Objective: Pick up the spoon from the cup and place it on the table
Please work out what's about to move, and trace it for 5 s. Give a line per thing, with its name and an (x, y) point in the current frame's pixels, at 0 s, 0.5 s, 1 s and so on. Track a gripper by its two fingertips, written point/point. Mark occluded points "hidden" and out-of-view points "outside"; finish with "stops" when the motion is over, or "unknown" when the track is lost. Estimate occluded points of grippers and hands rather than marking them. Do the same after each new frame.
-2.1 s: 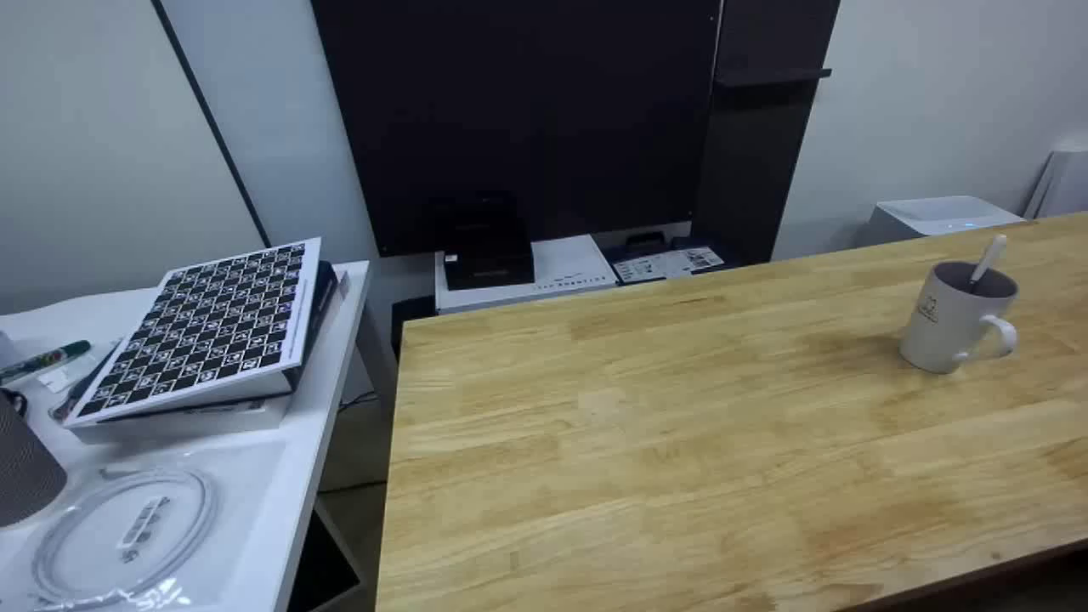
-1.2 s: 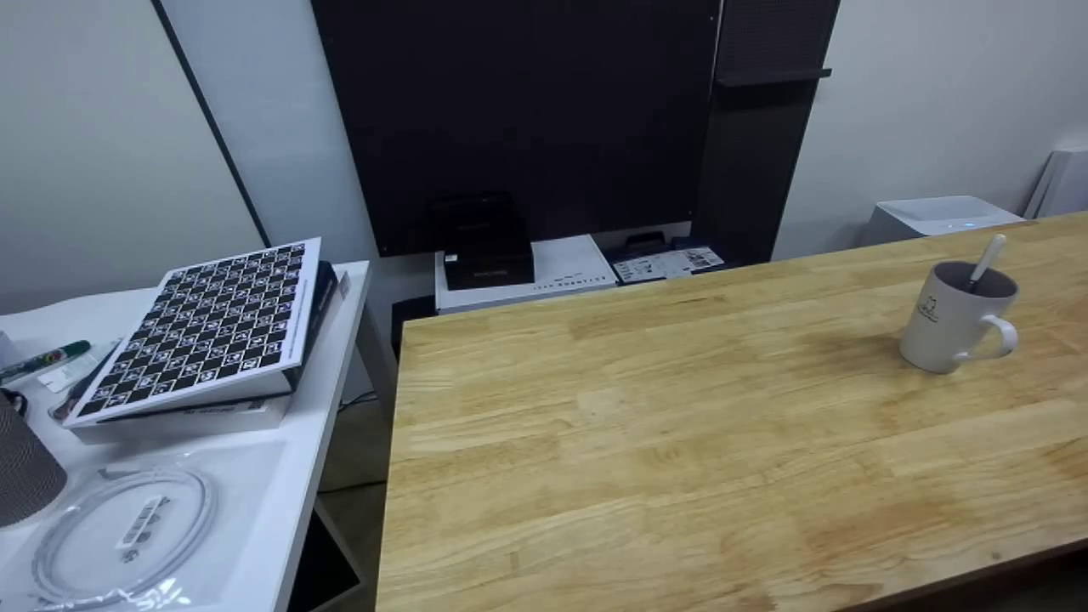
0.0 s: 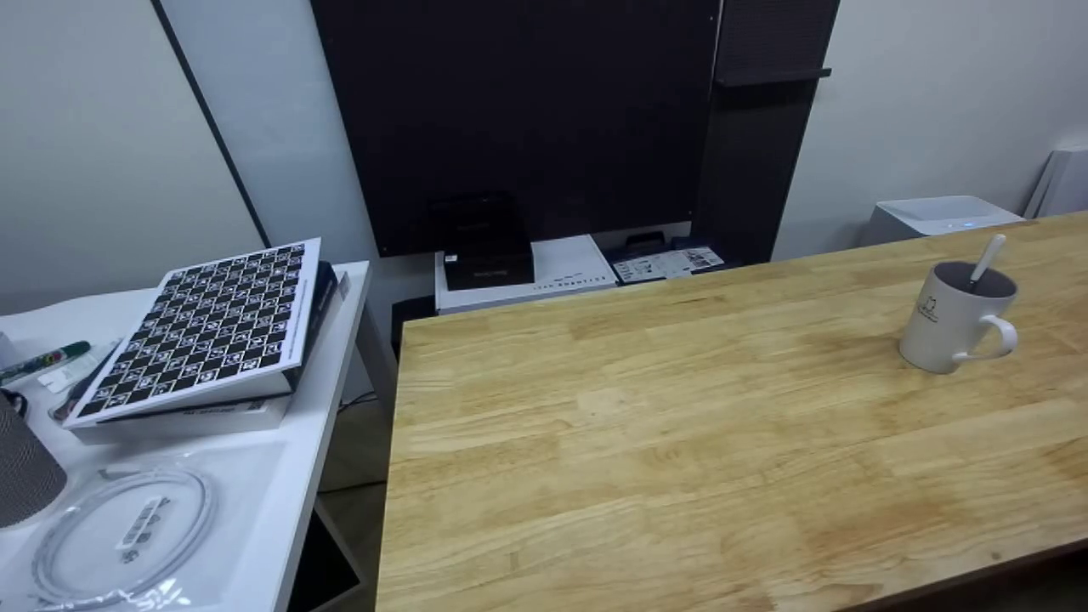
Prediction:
gripper: outside outside/(1071, 21) outside/(1064, 63) outside/(1063, 65) outside/(1040, 123) outside/(1010, 169) (1057, 206)/(974, 189) (1046, 228)/(963, 210) (1043, 240)/(960, 222) (1032, 250)/(957, 232) (1002, 254)/(970, 247)

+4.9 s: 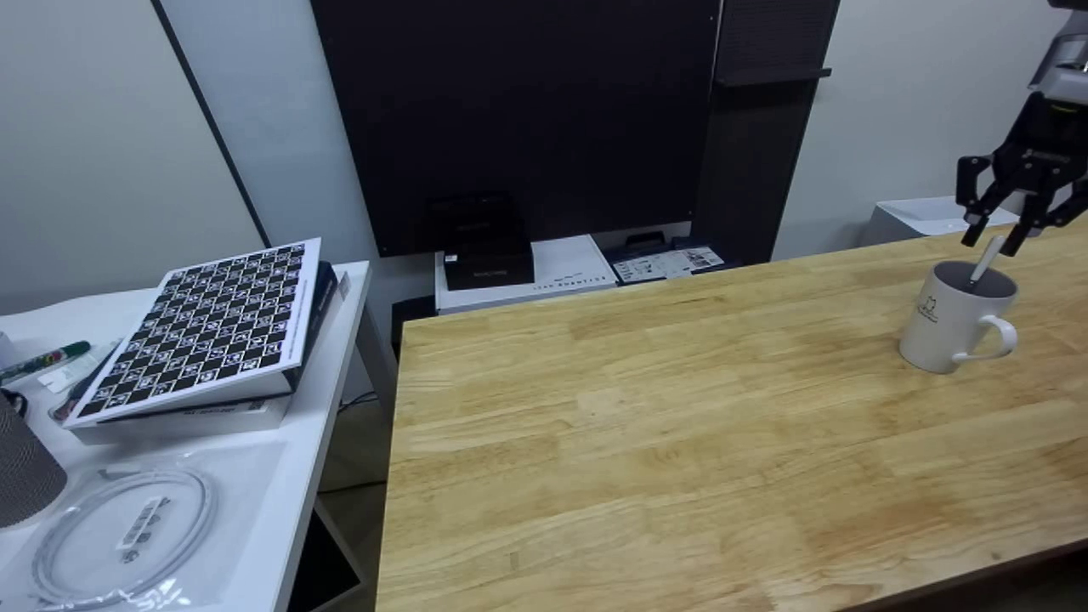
white-handled metal spoon: (967, 294) (955, 273) (943, 251) (949, 196) (969, 184) (990, 233) (1000, 304) (1047, 298) (1064, 296) (1070, 305) (1074, 322)
white mug: (957, 318) (950, 316) (943, 315) (936, 310) stops
gripper: (1006, 255)/(969, 246) (978, 244)/(966, 241) (969, 212)/(956, 209) (983, 141)/(969, 140) (1009, 82)/(994, 80) (1030, 187)/(1016, 183) (1019, 250)/(1005, 247) (1078, 231)/(1063, 229) outside outside outside

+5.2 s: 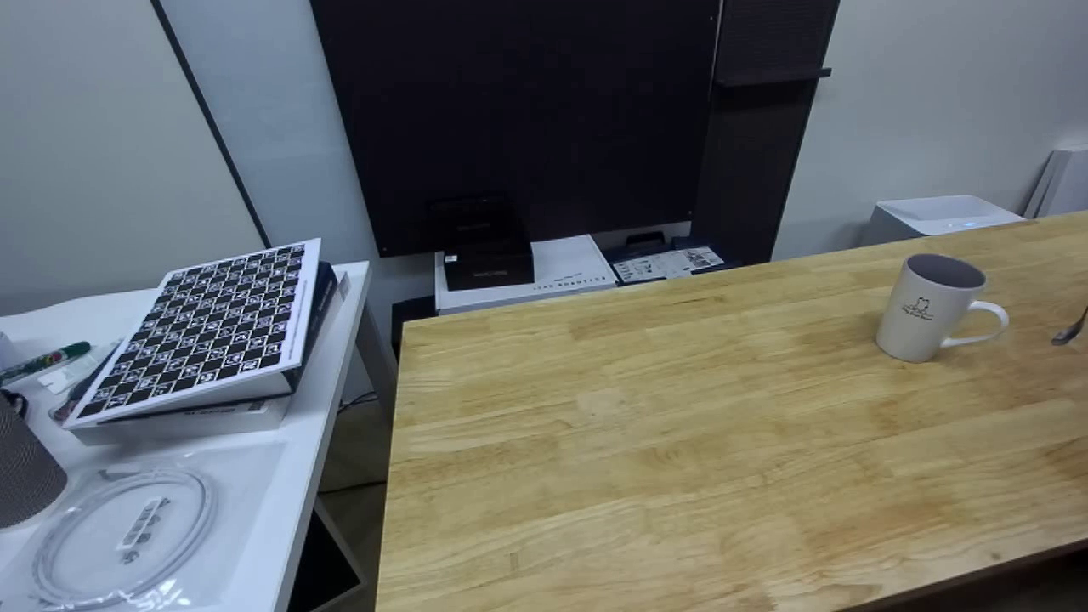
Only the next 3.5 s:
gripper: outside outside outside outside outside outside/(1064, 212) outside/(1041, 174) outside/(1054, 159)

